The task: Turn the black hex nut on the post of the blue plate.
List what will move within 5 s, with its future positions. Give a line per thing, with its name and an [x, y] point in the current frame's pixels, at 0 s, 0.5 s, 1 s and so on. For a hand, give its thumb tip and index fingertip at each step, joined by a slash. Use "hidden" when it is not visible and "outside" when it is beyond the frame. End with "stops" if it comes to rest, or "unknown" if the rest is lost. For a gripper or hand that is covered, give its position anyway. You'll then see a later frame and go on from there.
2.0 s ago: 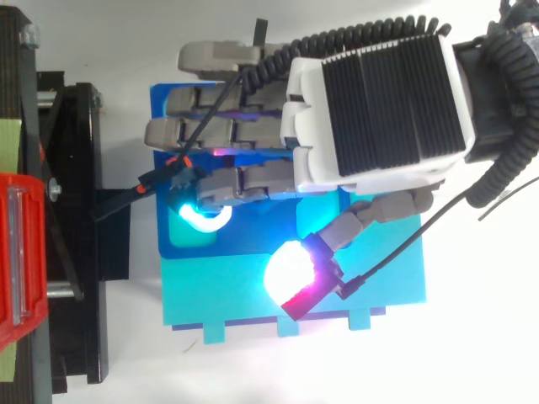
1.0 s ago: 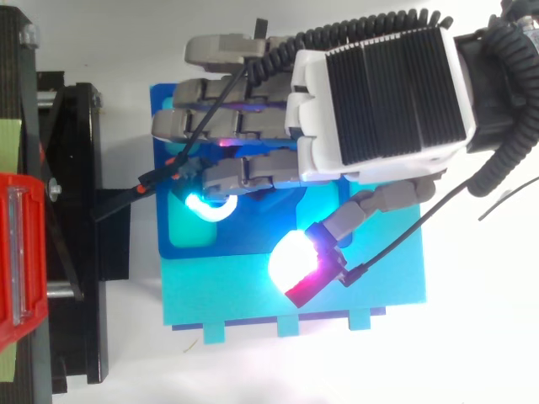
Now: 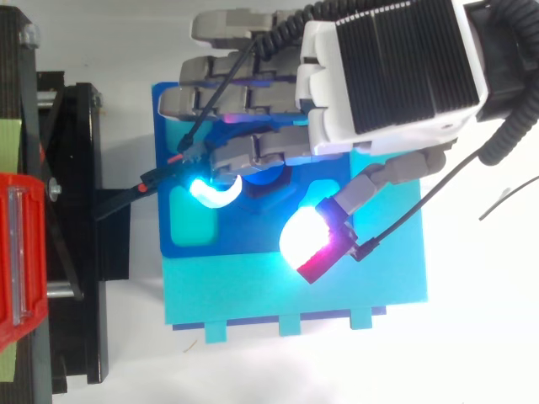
five-fingered robot hand: [298, 249]/[211, 189] [303, 231]/[213, 167] [308, 212]/[214, 146] [313, 196]/[221, 130] [296, 204]/[202, 132] [275, 255]/[184, 175] [269, 276]/[179, 199] [272, 270]/[178, 206] [277, 252]/[178, 196] [280, 246]/[182, 189] [283, 239]/[187, 181]

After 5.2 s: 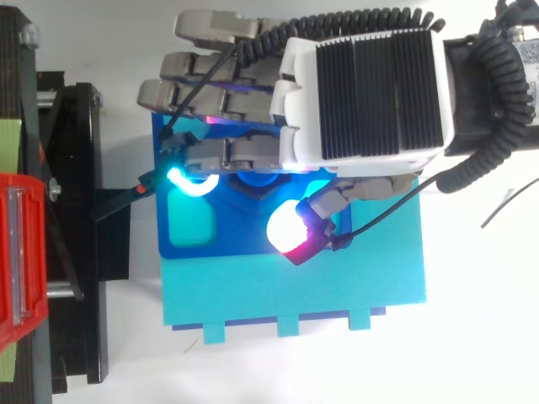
five-fingered robot hand: [284, 237]/[189, 178] [282, 232]/[192, 172] [283, 232]/[193, 172] [282, 231]/[195, 170] [283, 236]/[197, 175] [279, 237]/[193, 177] [278, 234]/[195, 176] [273, 225]/[197, 175] [274, 236]/[191, 176] [310, 254]/[214, 178] [401, 270]/[295, 181]

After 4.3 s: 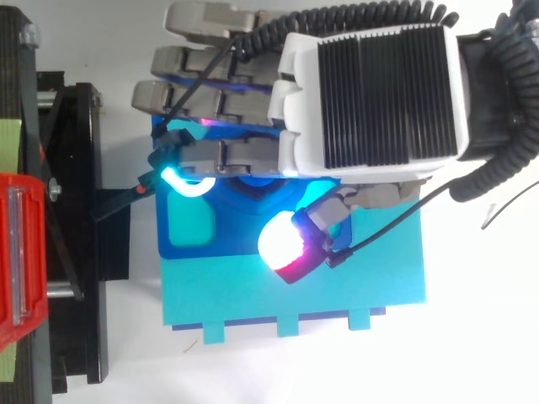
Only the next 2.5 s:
five-fingered robot hand: [276, 252]/[183, 178] [361, 258]/[261, 178] [461, 286]/[347, 187] [483, 269]/[366, 169] [500, 261]/[373, 167] [513, 260]/[372, 177]

